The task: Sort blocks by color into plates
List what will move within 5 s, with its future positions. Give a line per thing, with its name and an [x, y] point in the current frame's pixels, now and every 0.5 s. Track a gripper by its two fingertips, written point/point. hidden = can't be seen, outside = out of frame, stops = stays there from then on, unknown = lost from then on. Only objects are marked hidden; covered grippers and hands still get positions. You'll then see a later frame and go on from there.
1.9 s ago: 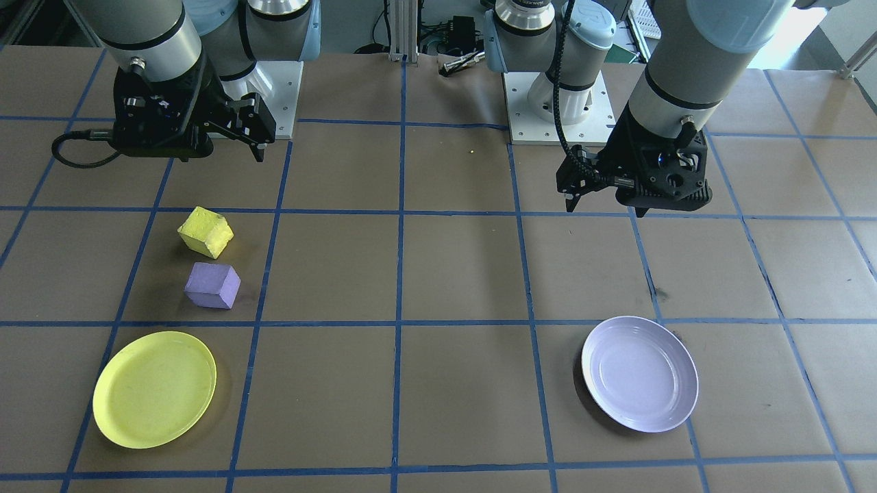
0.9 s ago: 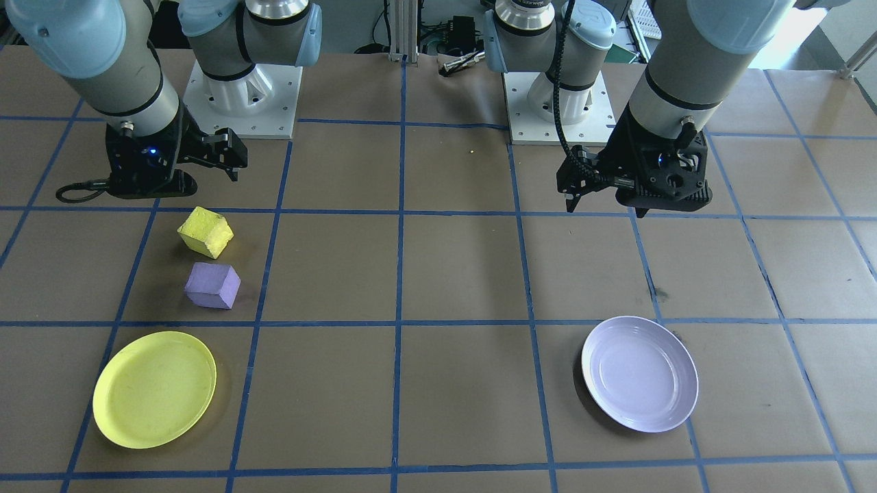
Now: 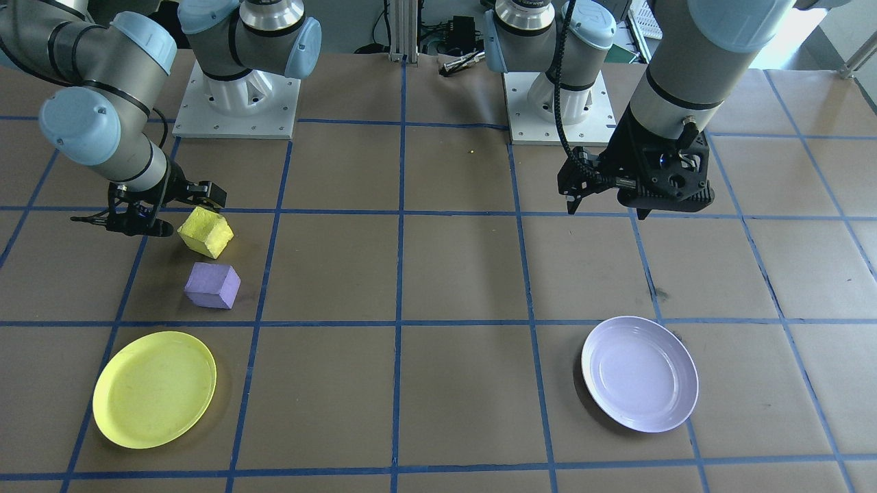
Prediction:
yellow block: [206, 231] [194, 233] [183, 236] [173, 255] [164, 309] [155, 364] [152, 383] stops
purple block: [212, 285] [212, 285] [212, 285] [212, 285] [212, 285] [212, 285] [212, 285] [212, 285] [212, 285] [285, 276] [360, 268]
left gripper: [219, 211]/[175, 223] [209, 217]/[166, 232] [198, 222]/[157, 241] [188, 241]/[148, 265] [180, 289]/[140, 321] [173, 336]/[132, 377] [185, 337]/[143, 373] [209, 311]/[166, 336] [234, 286]/[188, 298] [306, 274]/[264, 288] [381, 263]/[342, 279]

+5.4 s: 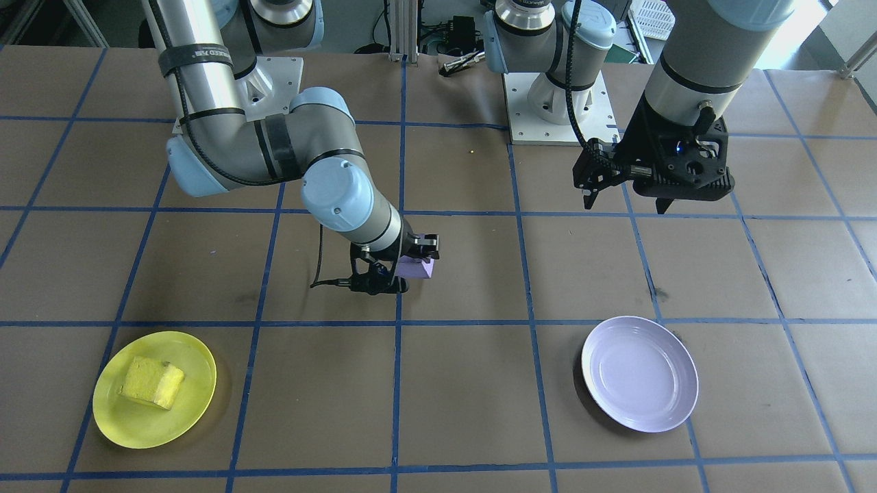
purple block: [414, 262] [436, 263] [458, 264] [467, 264] [467, 264] [467, 264] [467, 265] [466, 268] [492, 278] [549, 295] [606, 312]
left gripper: [434, 255]/[397, 273] [442, 256]/[402, 275] [449, 258]/[406, 277] [379, 241]/[327, 253] [261, 211]/[195, 210] [244, 183]/[174, 176] [231, 159]/[157, 148] [235, 159]/[162, 148] stops
right gripper: [588, 208]/[662, 212] [582, 211]/[654, 216] [577, 214]/[646, 220] [537, 219]/[598, 229] [475, 226]/[524, 242] [460, 243]/[504, 255] [447, 258]/[488, 267] [446, 264]/[487, 274] [471, 274]/[514, 287] [526, 289]/[575, 307] [582, 303]/[636, 327]

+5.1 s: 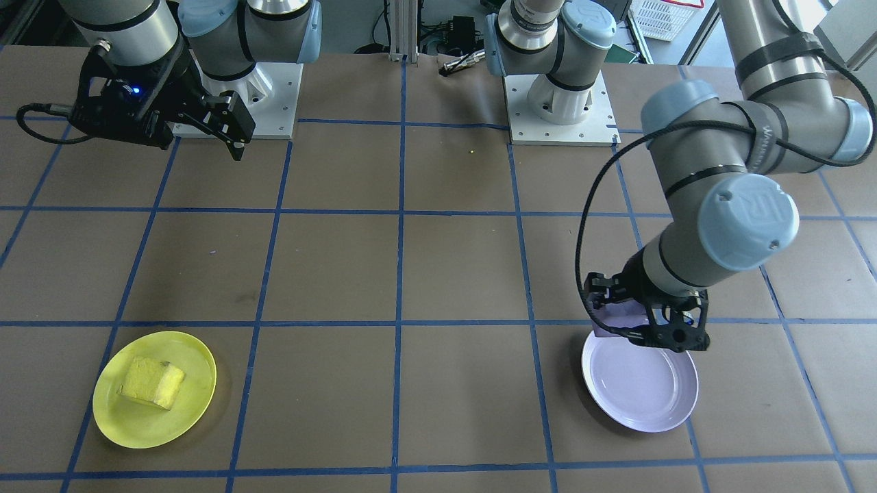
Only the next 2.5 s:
purple block: [619, 316] [629, 355] [637, 392] stops
right gripper: [595, 307]/[650, 331] [617, 335]/[670, 369] [638, 358]/[689, 400] [624, 300]/[683, 322] [610, 241]/[677, 244] [602, 204]/[673, 196]

